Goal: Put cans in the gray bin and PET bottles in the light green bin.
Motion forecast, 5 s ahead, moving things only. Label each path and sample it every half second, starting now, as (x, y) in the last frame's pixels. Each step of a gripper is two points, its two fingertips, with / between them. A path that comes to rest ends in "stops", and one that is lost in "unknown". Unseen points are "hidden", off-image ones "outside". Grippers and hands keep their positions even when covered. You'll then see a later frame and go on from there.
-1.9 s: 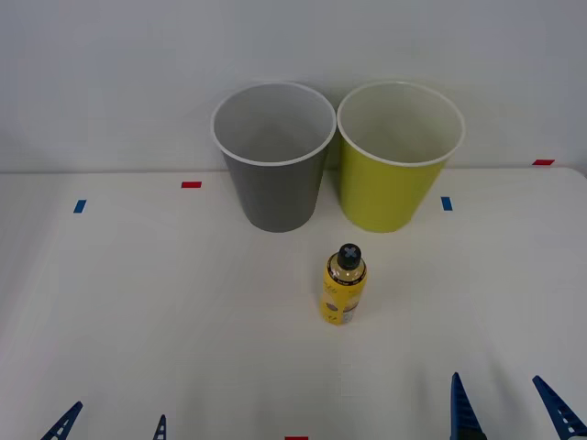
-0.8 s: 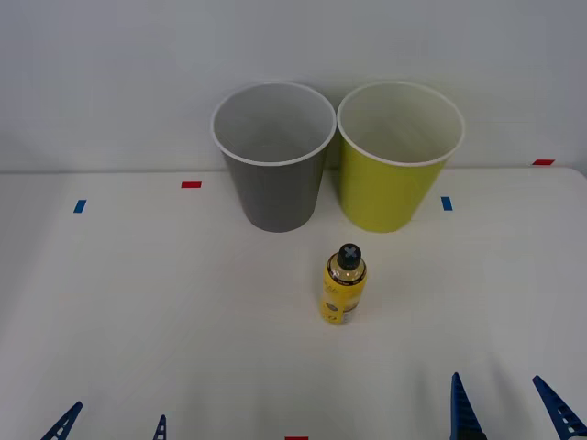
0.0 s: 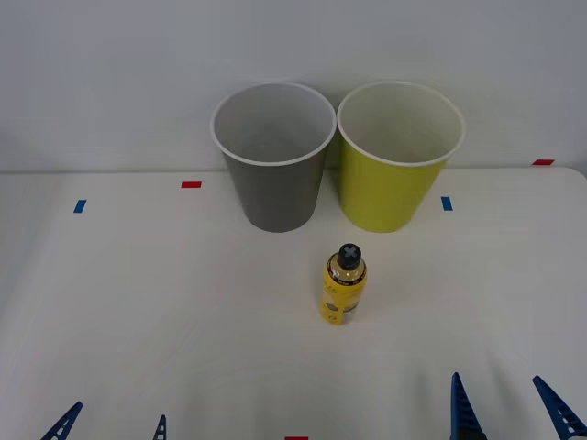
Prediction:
robot's right gripper: (456, 378)/(530, 381) (456, 378)/(530, 381) (456, 378)/(530, 381) (437, 389)/(508, 389) (399, 385)/(468, 364) (374, 366)/(441, 340) (355, 343)/(421, 317) (333, 318)/(395, 294) (313, 299)/(371, 274) (307, 284)/(364, 259) (313, 274)/(358, 255)

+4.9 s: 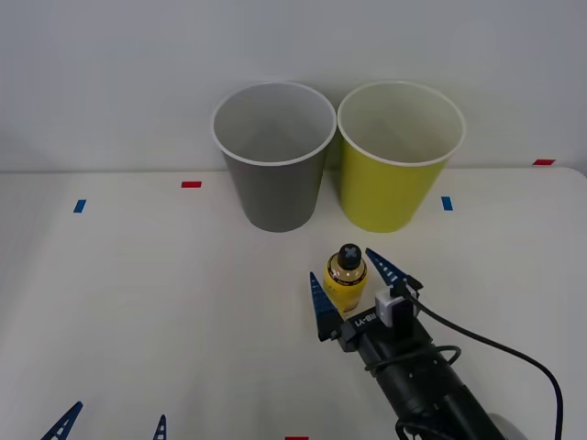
yellow PET bottle with black cap: (343, 286) (348, 288) (352, 275) (356, 258) (368, 191) (397, 120) (409, 50) (413, 35) (409, 45) (411, 44) (408, 82)
robot's right gripper: (310, 276)/(361, 254) (329, 268)/(340, 264) (326, 264)/(336, 260) (333, 238)/(344, 234) (343, 176)/(355, 173) (370, 92)/(383, 91) (383, 14)/(396, 14) (400, 1)/(412, 1) (394, 14)/(406, 14) (397, 15)/(408, 14) (386, 14)/(430, 9)

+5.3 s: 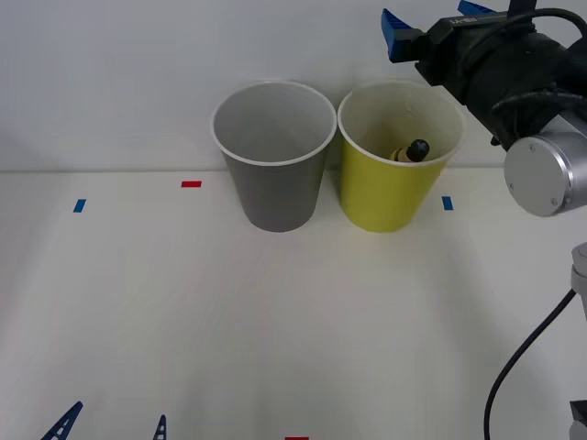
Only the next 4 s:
yellow PET bottle with black cap: (393, 178) (390, 183) (385, 181) (379, 178) stops
robot's right gripper: (384, 14)/(454, 7) (405, 99)/(477, 92) (421, 185)/(490, 179) (434, 202)/(504, 199) (448, 251)/(516, 249) (461, 313)/(534, 311) (467, 378)/(548, 376) (463, 399)/(542, 398) (463, 400)/(542, 399)

